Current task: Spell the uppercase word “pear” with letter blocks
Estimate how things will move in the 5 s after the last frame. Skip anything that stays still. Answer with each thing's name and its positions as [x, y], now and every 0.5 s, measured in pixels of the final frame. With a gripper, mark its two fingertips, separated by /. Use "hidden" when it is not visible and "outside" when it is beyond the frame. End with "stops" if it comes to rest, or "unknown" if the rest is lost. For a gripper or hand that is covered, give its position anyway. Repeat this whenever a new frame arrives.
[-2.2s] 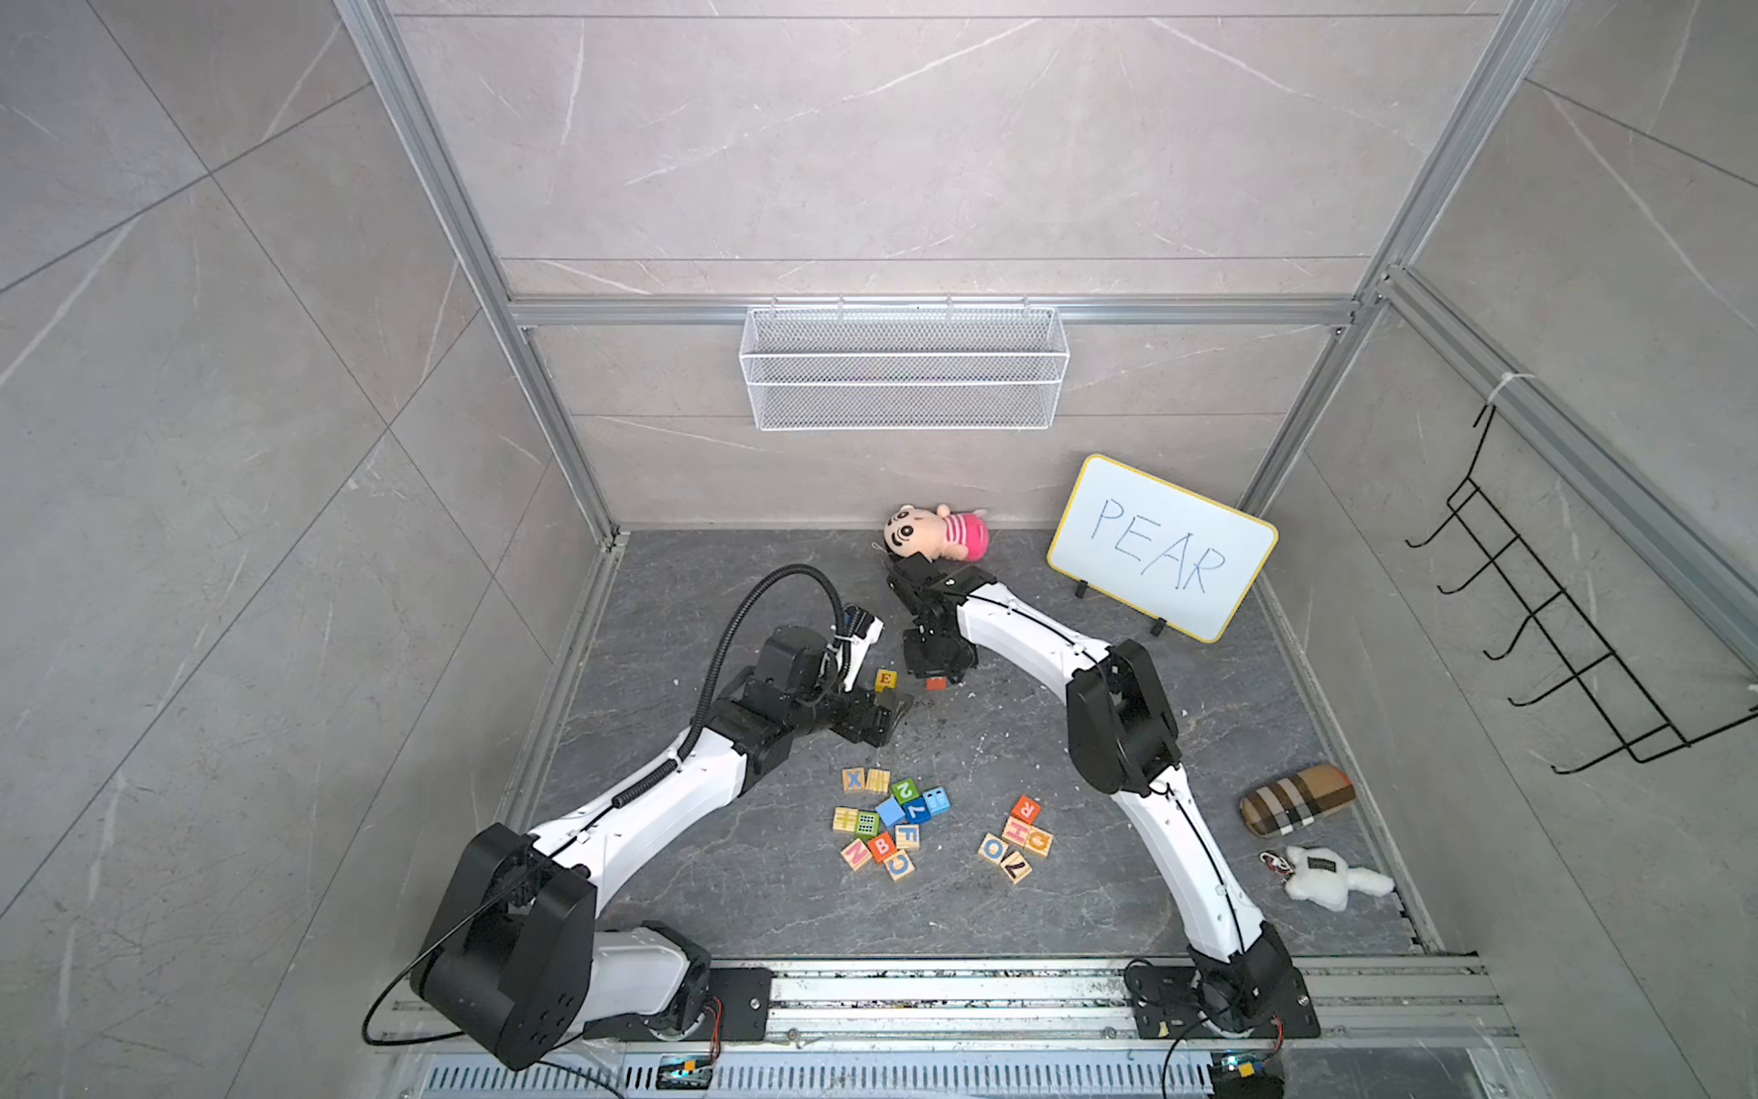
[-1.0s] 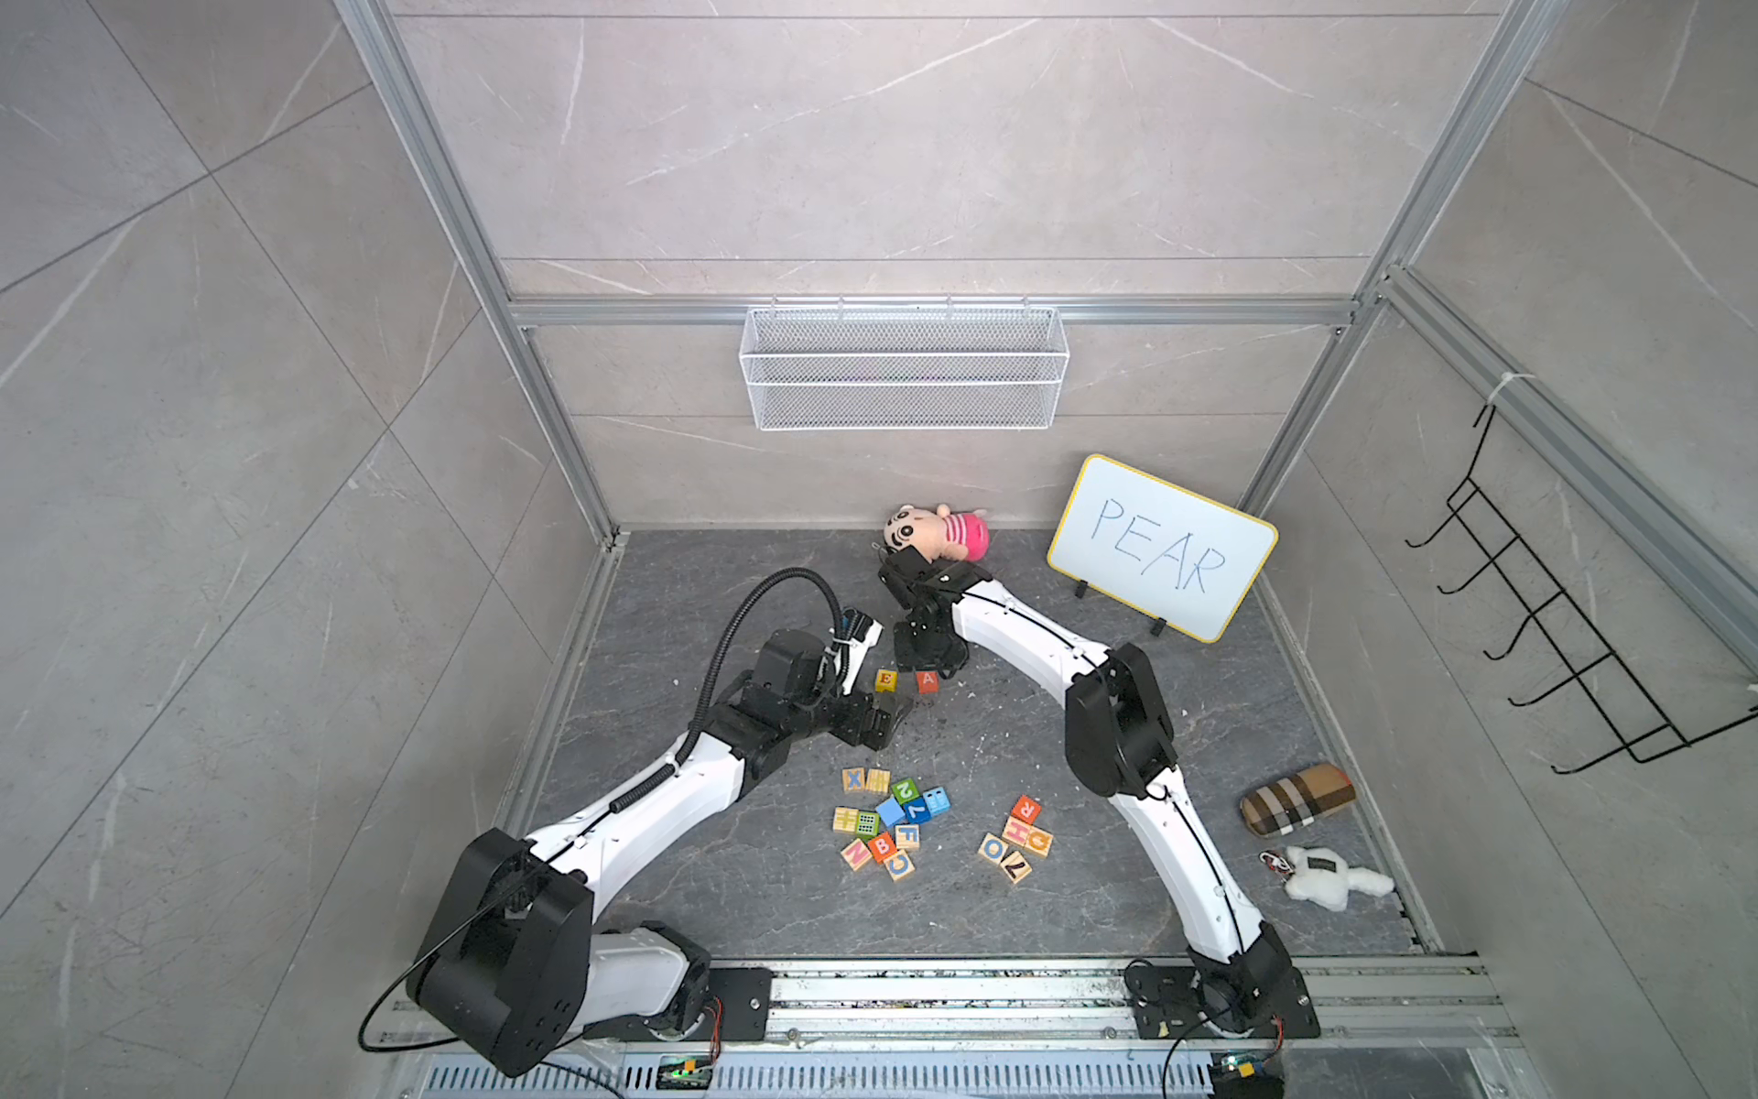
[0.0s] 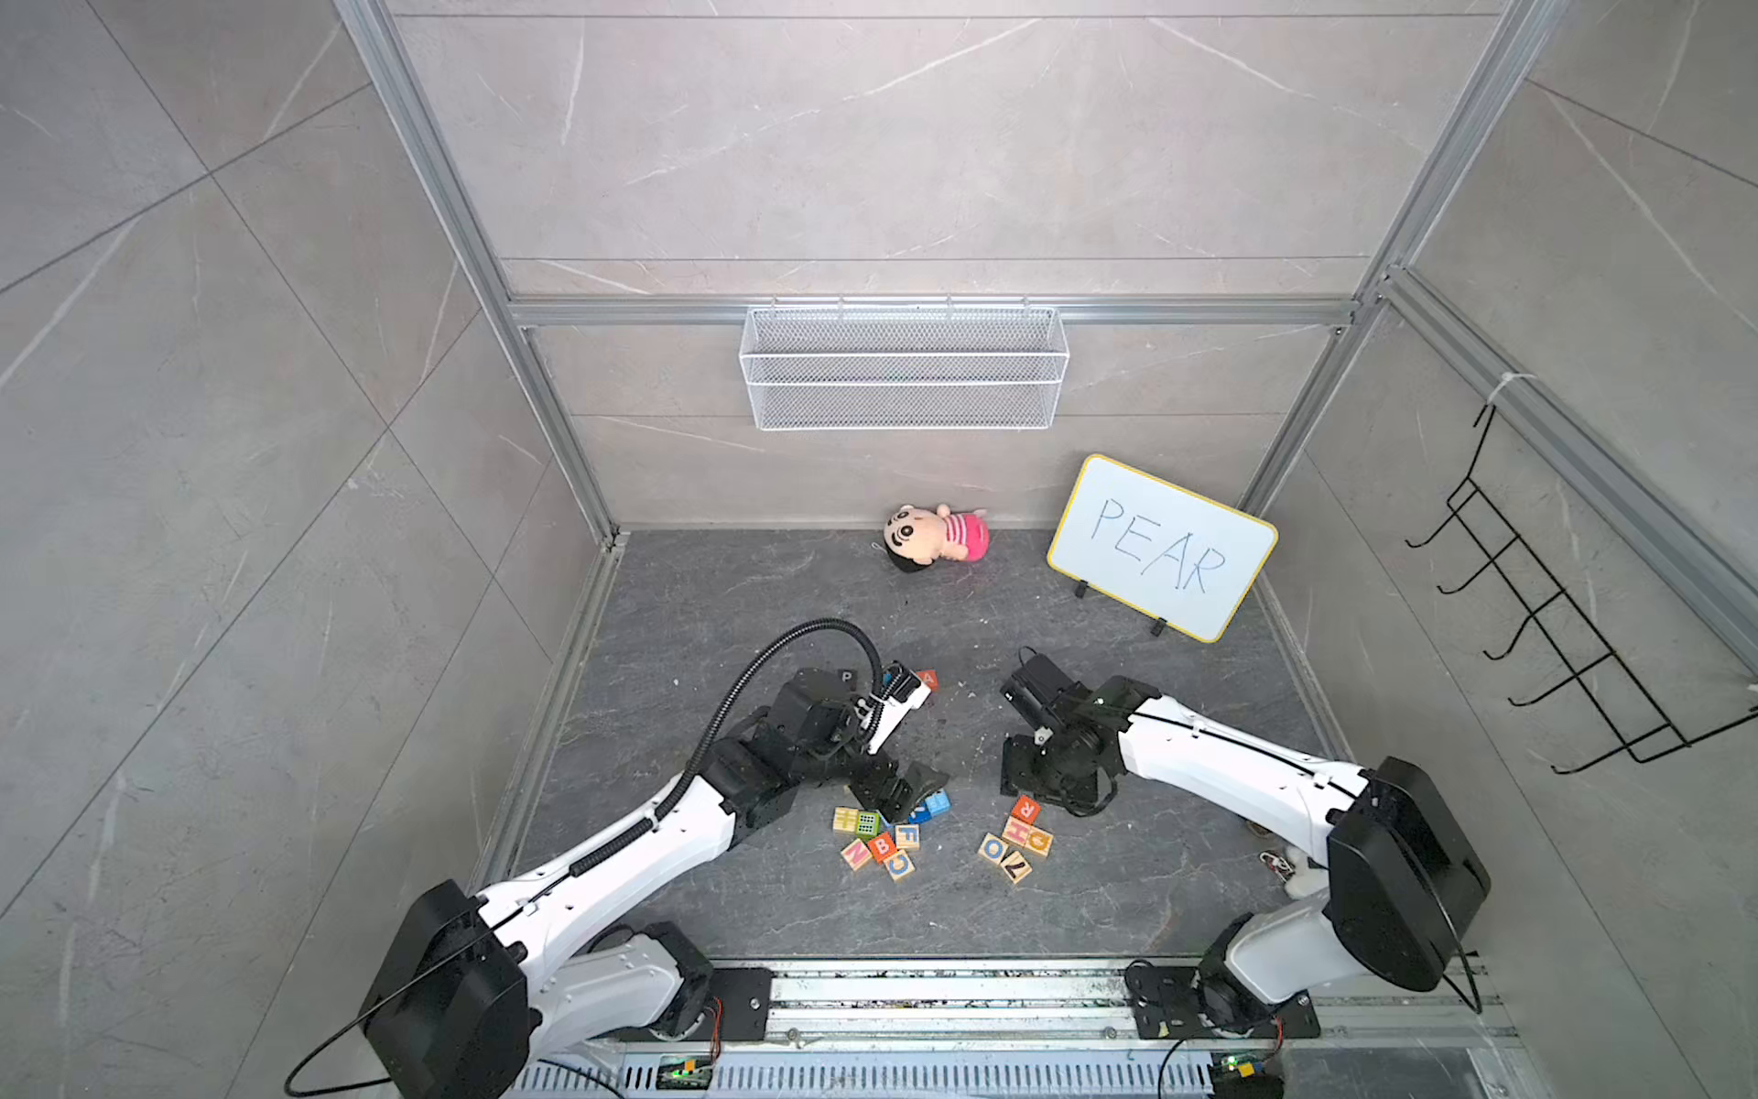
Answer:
orange-red letter R block: [1025, 808] [1025, 808] [1024, 809] [1022, 811] [1019, 809] [1019, 808] hidden hidden hidden [967, 670] [967, 676]
robot's left gripper: [900, 727]/[945, 779] [901, 735]/[946, 785] [904, 736]/[949, 787] [911, 731]/[955, 783] [912, 733]/[957, 785] [923, 749]/[965, 804] [923, 749]/[965, 804] [920, 744]/[963, 799] [865, 680]/[922, 712] [860, 660]/[920, 681] [863, 664]/[923, 686]
robot's right gripper: [1004, 789]/[1052, 799] [1002, 803]/[1051, 816] [1000, 798]/[1048, 811] [997, 794]/[1035, 804] [999, 794]/[1041, 799] [1007, 804]/[1039, 806] [1008, 809]/[1039, 810] [1004, 773]/[1023, 772] [959, 672]/[977, 668] stops

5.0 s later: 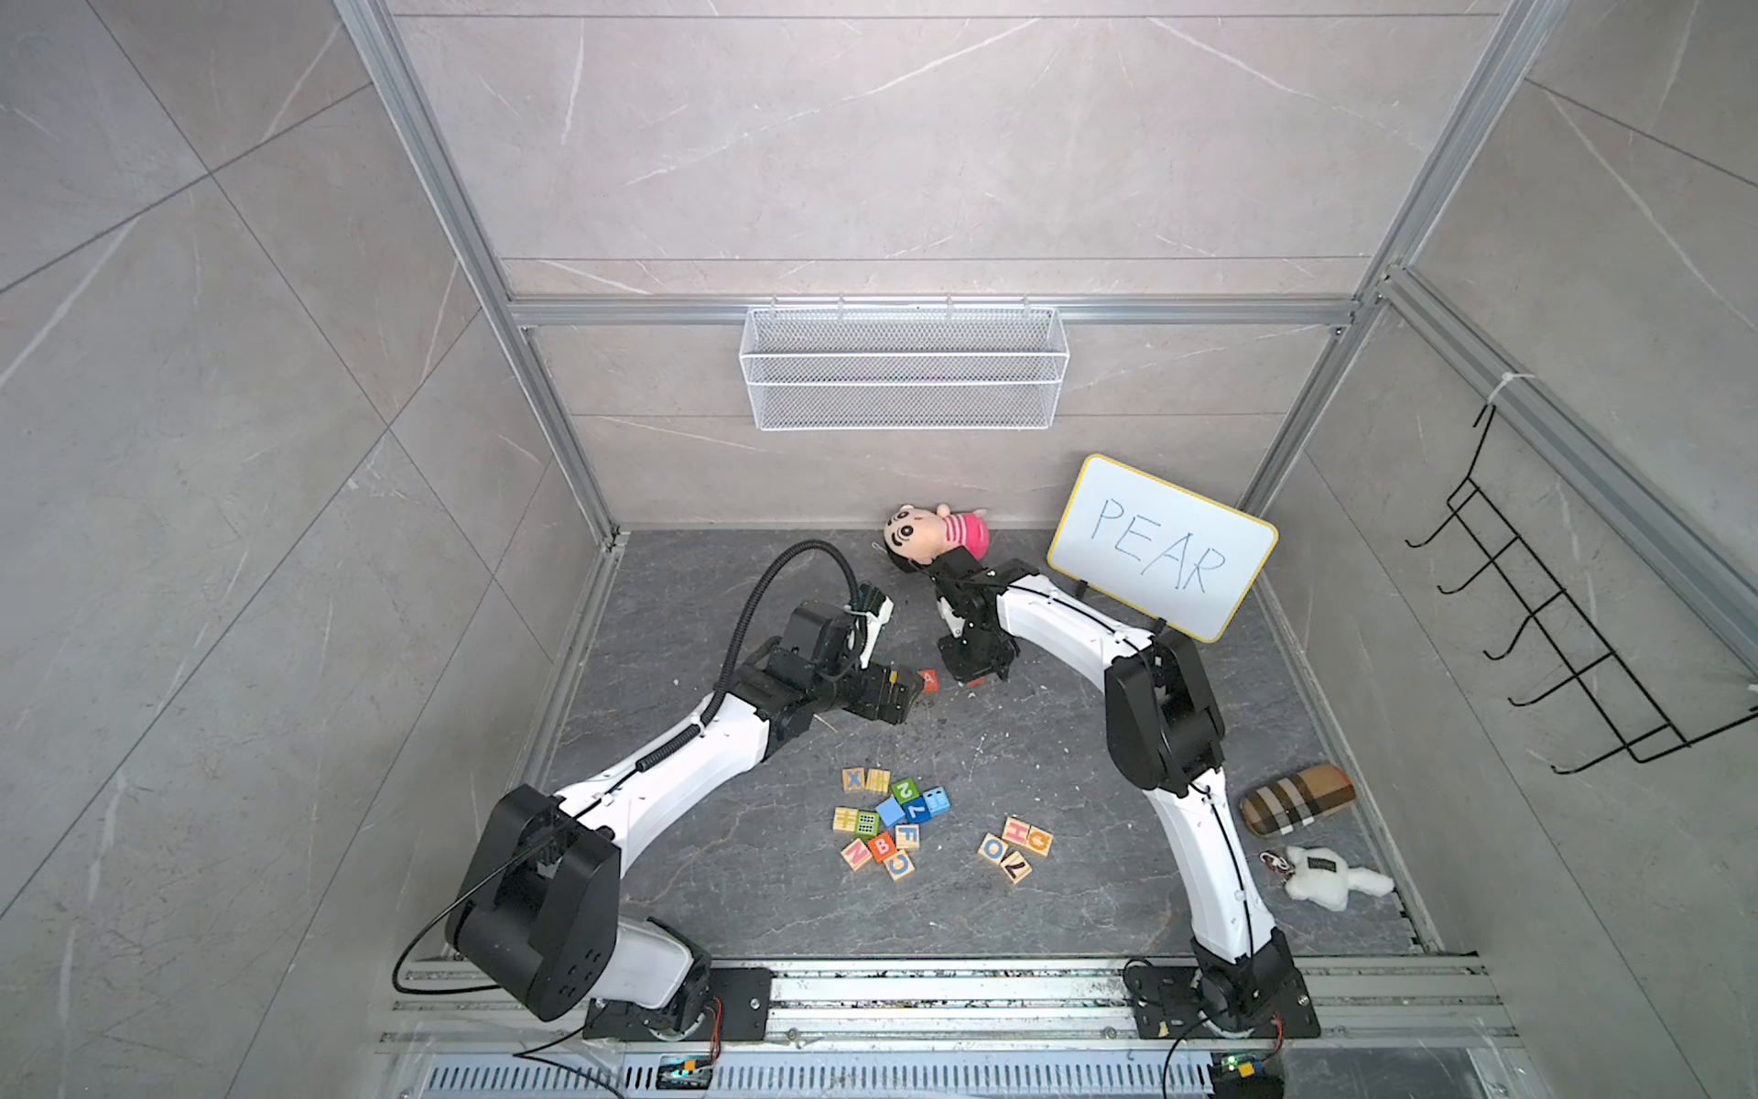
robot's right gripper: [964, 676]/[979, 670] [950, 679]/[983, 665] [958, 680]/[996, 663] [980, 683]/[1019, 663] [990, 668]/[1030, 650] [979, 643]/[1019, 629] [952, 654]/[993, 655] [953, 661]/[991, 662] [958, 663]/[979, 664] stops

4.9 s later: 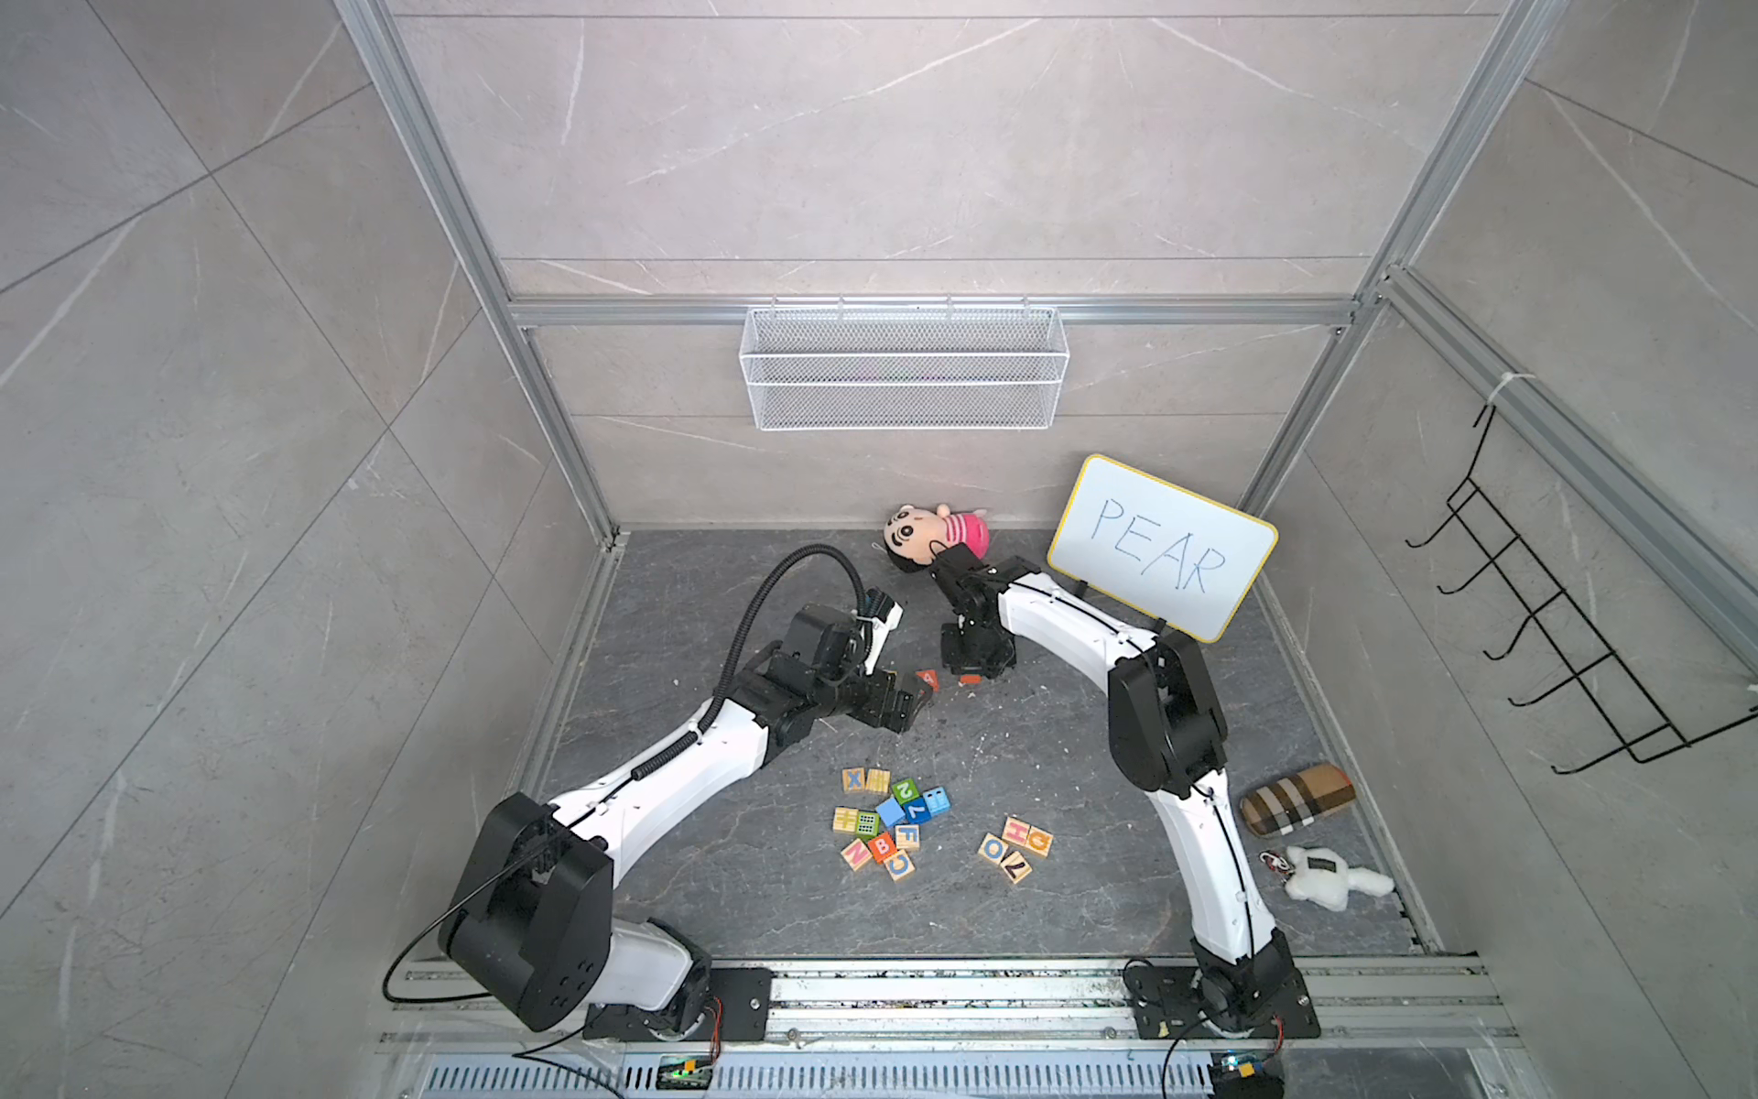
robot's right gripper: [961, 671]/[979, 671] [959, 667]/[977, 666] [959, 673]/[977, 673] [959, 673]/[977, 673] [958, 675]/[979, 674] [957, 675]/[982, 674] [958, 675]/[979, 675] [953, 677]/[980, 675] [948, 676]/[986, 674] [964, 654]/[1014, 652] [1007, 667]/[1064, 663]

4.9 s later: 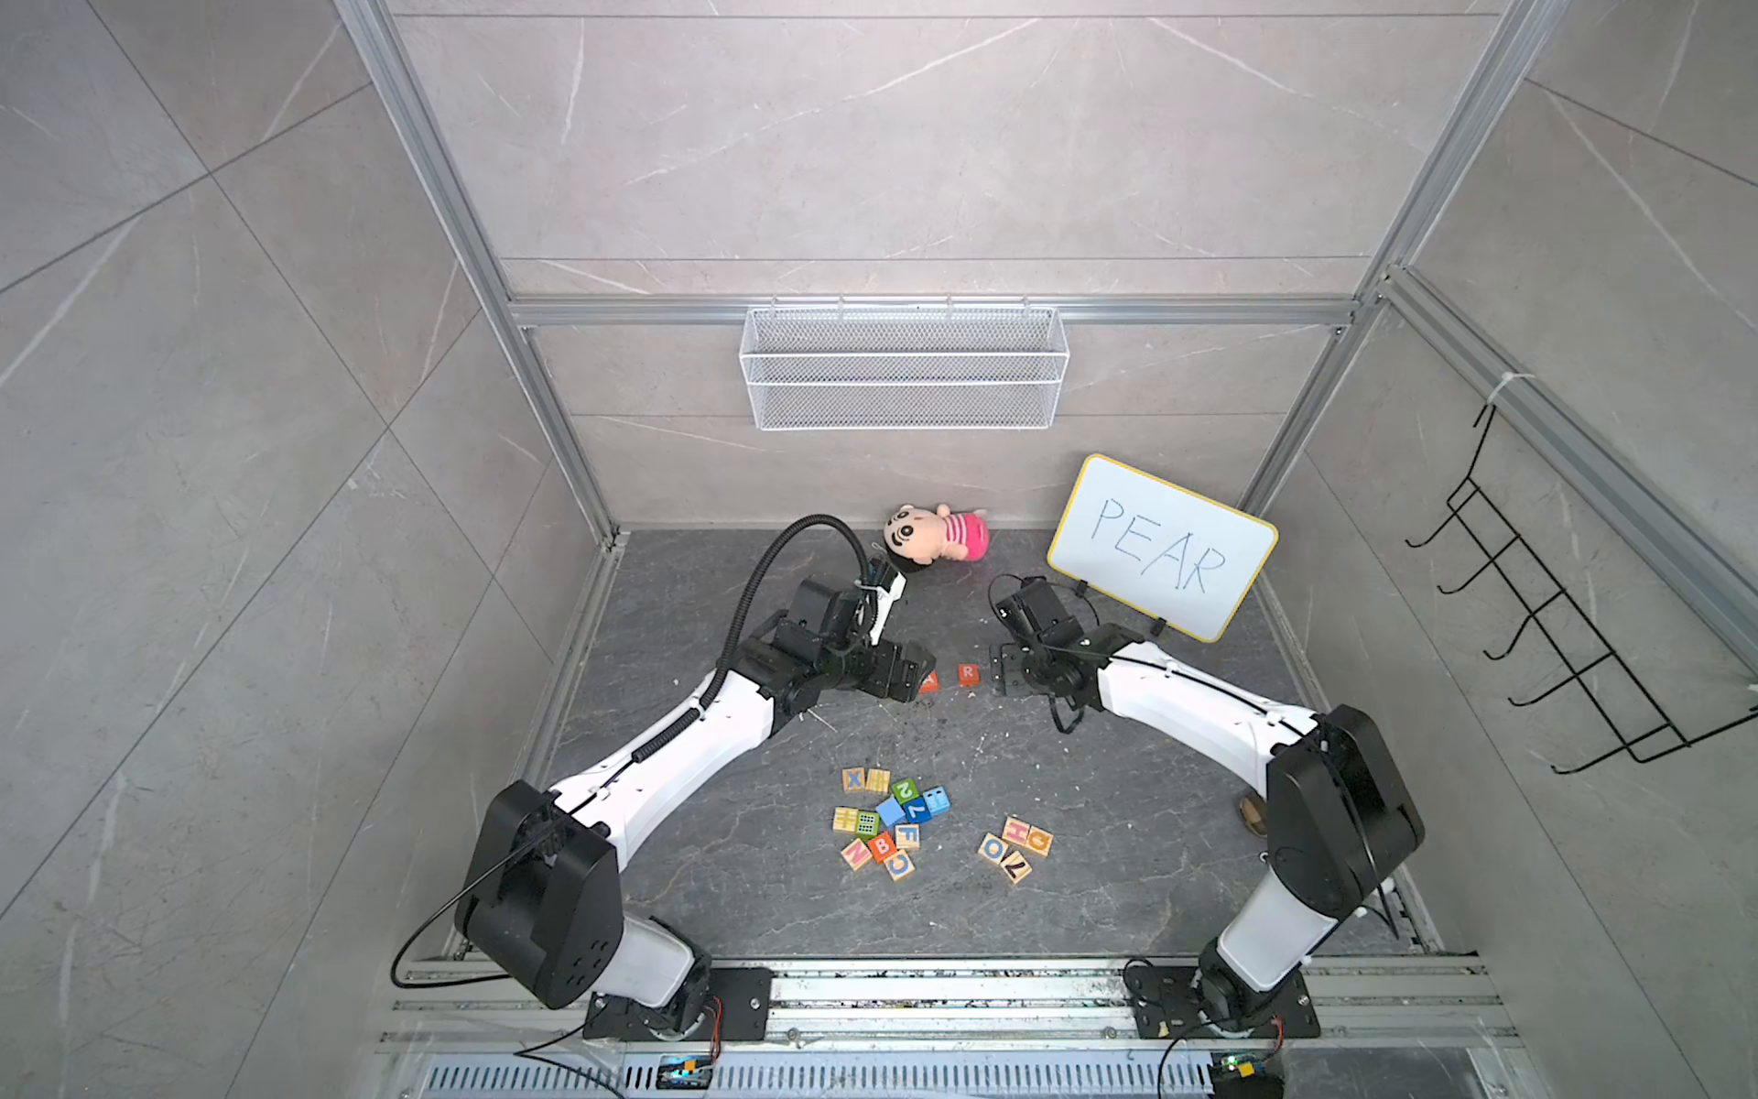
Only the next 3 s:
robot's left gripper: [875, 643]/[932, 663] [855, 645]/[914, 662] [780, 670]/[850, 685] [691, 729]/[766, 727] [643, 721]/[714, 709] [676, 702]/[745, 702] [658, 685]/[726, 678]
robot's right gripper: [1002, 668]/[1058, 663] [1026, 654]/[1089, 650] [1069, 684]/[1138, 674] [1093, 713]/[1167, 703] [1091, 684]/[1162, 678] [1101, 681]/[1170, 677] [1108, 669]/[1175, 670]

